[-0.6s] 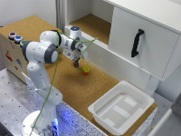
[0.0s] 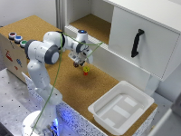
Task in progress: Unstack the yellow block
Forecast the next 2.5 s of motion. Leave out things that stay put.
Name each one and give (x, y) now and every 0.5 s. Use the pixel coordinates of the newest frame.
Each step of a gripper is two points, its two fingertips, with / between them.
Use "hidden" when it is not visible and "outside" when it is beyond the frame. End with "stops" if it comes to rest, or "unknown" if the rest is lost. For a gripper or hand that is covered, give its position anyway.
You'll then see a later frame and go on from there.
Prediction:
yellow block: (86, 69) (87, 72) (89, 76) (90, 78) stops
gripper: (84, 61)/(84, 61) (92, 69)/(92, 69) (93, 70)/(93, 70) (92, 71)/(90, 68) (94, 72)/(89, 66) (92, 73)/(87, 68)

